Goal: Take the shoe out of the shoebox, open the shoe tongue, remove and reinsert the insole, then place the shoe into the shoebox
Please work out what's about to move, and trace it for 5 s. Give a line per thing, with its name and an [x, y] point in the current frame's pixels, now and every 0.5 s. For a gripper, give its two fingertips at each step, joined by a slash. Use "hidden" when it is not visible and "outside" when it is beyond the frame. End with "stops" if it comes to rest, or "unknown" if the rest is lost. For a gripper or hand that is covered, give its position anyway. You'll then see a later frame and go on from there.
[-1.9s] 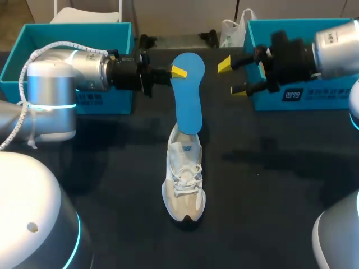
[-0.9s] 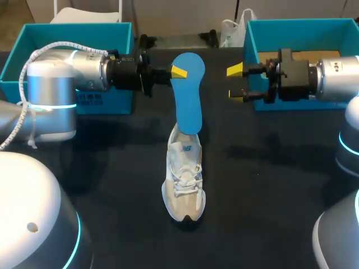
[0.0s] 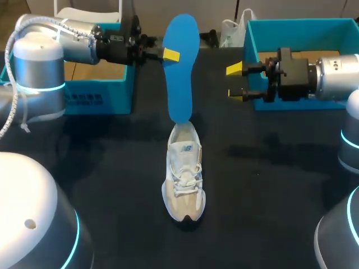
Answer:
black and blue insole: [181, 65] [177, 53] [175, 50] [173, 51] [172, 59] [173, 69] [179, 71] [194, 72] [201, 70] [203, 69] [204, 70]
robot's left gripper: [179, 58]/[179, 57] [175, 51]/[175, 52] [173, 55]/[173, 56] [172, 55]/[172, 57] [171, 59]/[171, 61] [172, 71]/[172, 72] [180, 72]/[180, 73] [193, 74]/[193, 75] [202, 71]/[202, 72] [203, 71]/[203, 72] [200, 67]/[201, 74]
robot's right gripper: [227, 74]/[229, 93] [226, 74]/[229, 93] [227, 74]/[229, 93] [227, 73]/[229, 93] [227, 73]/[229, 93] [226, 73]/[228, 93] [211, 72]/[214, 92] [203, 75]/[205, 86] [199, 79]/[200, 85] [199, 80]/[199, 83] [199, 82]/[199, 82]

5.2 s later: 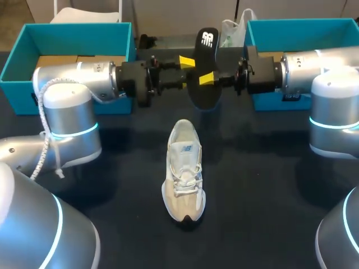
black and blue insole: [205, 71] [206, 72] [205, 63] [204, 61] [203, 62] [199, 65] [195, 68] [192, 69] [190, 74] [187, 79] [186, 85]
robot's left gripper: [194, 65]/[195, 78] [171, 62]/[171, 91] [156, 74]/[155, 106] [154, 76]/[153, 109] [155, 79]/[153, 112] [150, 96]/[144, 126] [153, 118]/[144, 146] [156, 120]/[147, 146] [160, 123]/[150, 148] [160, 123]/[151, 149] [165, 124]/[157, 149]
robot's right gripper: [200, 83]/[200, 83] [202, 86]/[202, 87] [199, 83]/[199, 83] [198, 82]/[198, 82] [198, 82]/[198, 82] [194, 90]/[194, 90] [190, 91]/[190, 91] [190, 95]/[190, 95] [182, 105]/[182, 105] stops

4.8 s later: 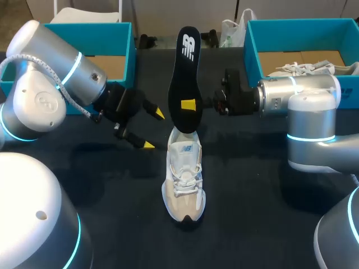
black and blue insole: [186, 82] [185, 90] [185, 94] [184, 99] [183, 107] [183, 116] [183, 124] [183, 125] [182, 123] [183, 128] [184, 134]
robot's right gripper: [181, 105]/[181, 105] [181, 114]/[181, 113] [180, 118]/[180, 117] [180, 123]/[180, 123] [179, 129]/[179, 129] [179, 138]/[179, 138] [179, 148]/[179, 147] [178, 145]/[177, 143] [174, 137]/[174, 134] [175, 136]/[175, 136] [175, 149]/[175, 149]

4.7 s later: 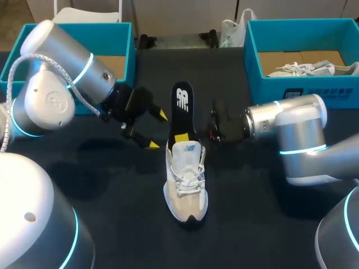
black and blue insole: [183, 131] [184, 136] [184, 142] [184, 148] [184, 153] [185, 152] [185, 152] [185, 163] [185, 163] [185, 163] [185, 171]
robot's right gripper: [175, 142]/[175, 141] [175, 148]/[175, 148] [175, 139]/[175, 137] [175, 142]/[175, 142] [174, 154]/[174, 153] [175, 143]/[176, 142] [178, 141]/[179, 141] [178, 155]/[178, 155] [176, 149]/[178, 149] [180, 142]/[181, 142] [178, 153]/[178, 153]

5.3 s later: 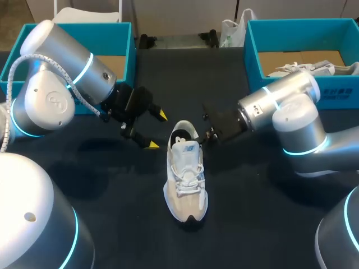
robot's left gripper: [164, 122]/[157, 147] [164, 122]/[157, 147] [164, 122]/[157, 147] [164, 122]/[157, 147] [164, 122]/[157, 147] [164, 122]/[157, 147] [164, 122]/[157, 147] [151, 110]/[141, 135] [133, 93]/[122, 119] [117, 76]/[109, 103] [115, 73]/[107, 101]
robot's right gripper: [177, 153]/[178, 154] [174, 146]/[176, 146] [172, 137]/[175, 136] [175, 123]/[178, 121] [178, 110]/[182, 108] [184, 103]/[184, 103] [185, 103]/[185, 103] [186, 109]/[186, 109] [181, 121]/[181, 121] [179, 137]/[179, 137] [180, 146]/[180, 146]

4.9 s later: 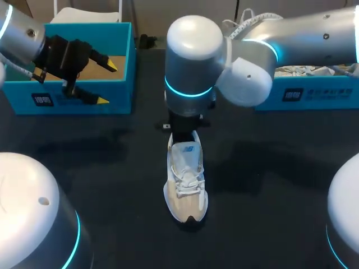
robot's right gripper: [180, 145]/[180, 145] [184, 152]/[184, 152] [184, 147]/[184, 147] [183, 147]/[183, 147] [183, 150]/[183, 150] [183, 155]/[183, 155] [177, 158]/[194, 156] [171, 160]/[200, 156] [170, 159]/[200, 156] [170, 161]/[202, 157] [179, 163]/[192, 161]

